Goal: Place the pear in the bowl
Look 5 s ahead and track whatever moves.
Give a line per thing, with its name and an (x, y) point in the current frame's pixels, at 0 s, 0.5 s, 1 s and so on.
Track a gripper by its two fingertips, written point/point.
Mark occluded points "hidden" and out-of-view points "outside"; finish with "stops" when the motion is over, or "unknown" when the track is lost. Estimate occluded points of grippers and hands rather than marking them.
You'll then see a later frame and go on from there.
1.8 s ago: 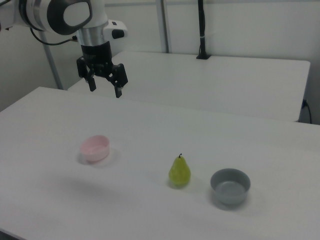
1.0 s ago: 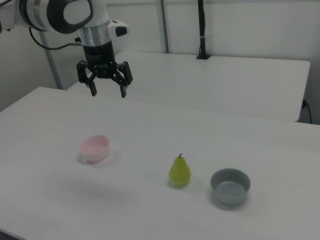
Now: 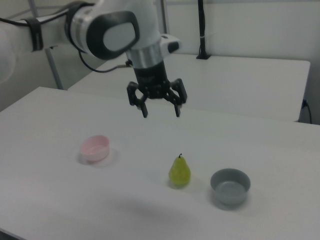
green pear: (179, 172) (179, 172) (179, 172) (179, 172) (179, 170) (173, 163) (162, 147) (143, 126) (124, 110) (109, 113) (97, 117)
gripper: (177, 114)/(147, 115) (191, 140)/(163, 136) (193, 159)/(167, 155) (190, 166)/(166, 163) (188, 173)/(171, 171) (184, 169)/(166, 167) (172, 152)/(153, 149) (156, 129)/(138, 125) (128, 107)/(111, 102) (114, 109)/(98, 105) (104, 119)/(88, 117)

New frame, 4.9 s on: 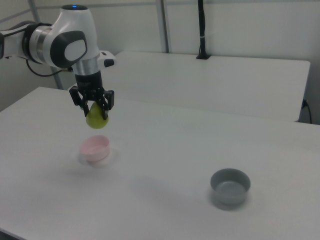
green pear: (97, 116) (95, 126) (92, 137) (92, 141) (92, 144) stops
gripper: (105, 118)/(89, 116) (100, 130)/(84, 129) (99, 139)/(85, 138) (99, 145)/(85, 144) (103, 142)/(83, 141) (106, 132)/(86, 129) (109, 113)/(88, 109) (117, 103)/(96, 97) (123, 100)/(101, 95) (129, 96)/(106, 92) (130, 97)/(107, 93)

